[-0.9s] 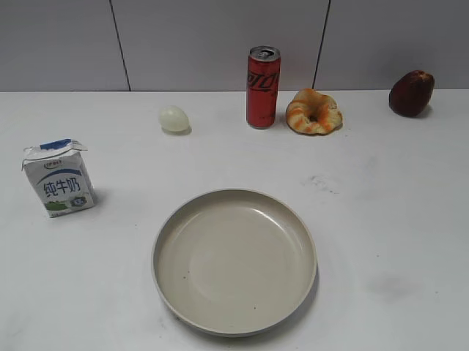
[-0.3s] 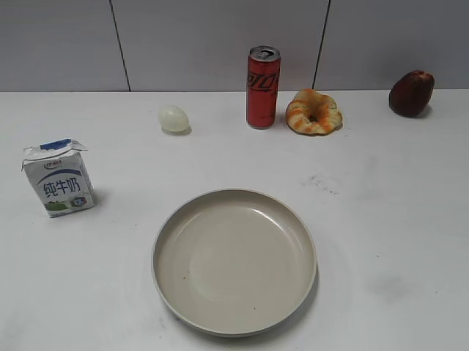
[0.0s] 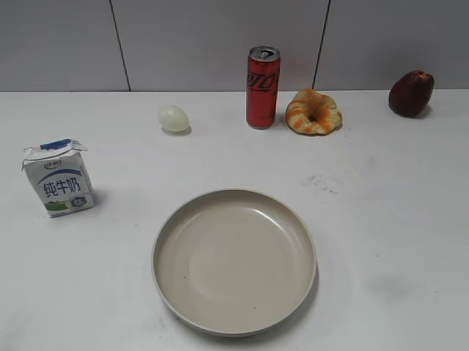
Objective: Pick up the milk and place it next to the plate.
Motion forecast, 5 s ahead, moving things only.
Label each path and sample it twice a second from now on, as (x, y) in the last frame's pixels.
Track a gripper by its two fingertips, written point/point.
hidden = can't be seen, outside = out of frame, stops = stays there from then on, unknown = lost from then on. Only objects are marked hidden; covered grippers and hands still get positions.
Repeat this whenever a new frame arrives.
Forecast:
white and blue milk carton: (59, 178) (59, 178) (59, 178) (59, 178) (59, 178) (59, 178) (69, 178) (83, 177) (93, 189) (102, 217) (114, 233)
black robot gripper: outside outside outside (34, 153)/(31, 122) (45, 170)/(42, 142) (56, 187)/(53, 163) (74, 187)/(64, 169) (93, 184)/(76, 172) (107, 196)/(83, 188) (117, 228)/(88, 220) (137, 246)/(89, 235)

